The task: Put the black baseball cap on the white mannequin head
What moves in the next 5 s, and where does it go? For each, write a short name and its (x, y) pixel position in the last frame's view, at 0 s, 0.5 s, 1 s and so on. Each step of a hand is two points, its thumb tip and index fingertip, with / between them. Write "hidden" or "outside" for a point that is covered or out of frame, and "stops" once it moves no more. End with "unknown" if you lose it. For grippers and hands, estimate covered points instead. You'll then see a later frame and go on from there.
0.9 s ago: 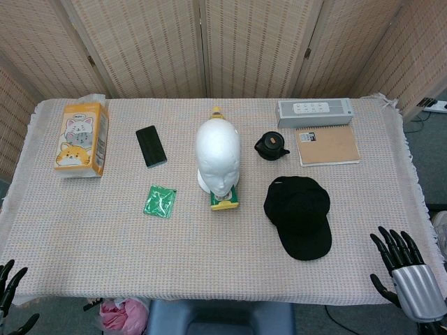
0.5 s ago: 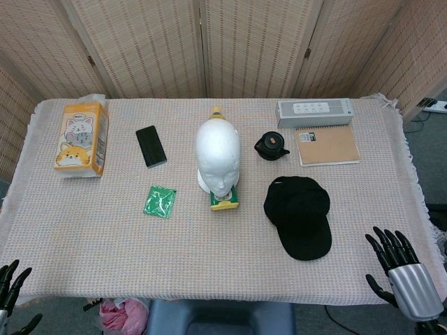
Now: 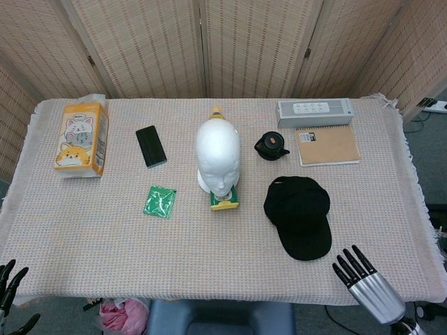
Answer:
black baseball cap: (298, 216) (298, 216) (298, 216) (298, 216) (298, 216) (299, 217) (299, 215) (300, 201) (307, 170) (292, 146) (233, 140)
left robot hand: (39, 315)/(28, 268) (37, 316)/(24, 269) (34, 319)/(19, 271) (31, 321)/(15, 273) (30, 322)/(12, 274) (28, 323)/(11, 275) (25, 323)/(6, 276) stops
right robot hand: (349, 285)/(333, 264) (327, 274)/(314, 260) (316, 266)/(302, 253) (308, 259)/(294, 248) (304, 255)/(289, 244) (306, 253)/(296, 246) (309, 249)/(302, 245) (315, 234)/(307, 229) (324, 206)/(318, 199) (312, 188)/(304, 180) (246, 188)/(235, 182)

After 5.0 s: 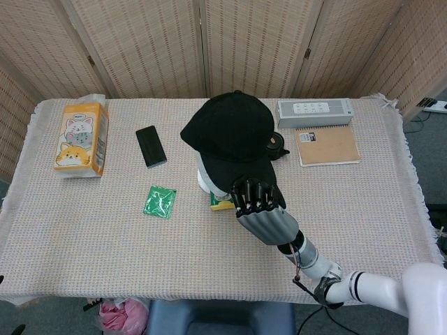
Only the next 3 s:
black baseball cap: (233, 140) (217, 133) (223, 134) (217, 149) (219, 156) (221, 161) (221, 161)
left robot hand: (24, 325)/(3, 276) (22, 328)/(0, 279) (22, 330)/(1, 281) (22, 334)/(1, 282) (22, 334)/(1, 281) (21, 330)/(1, 279) (26, 329)/(8, 280)
right robot hand: (246, 188)/(235, 182) (220, 181)/(209, 176) (218, 177)/(206, 172) (214, 191)/(203, 186) (219, 198)/(207, 194) (220, 202)/(195, 188) (276, 227)/(257, 205)

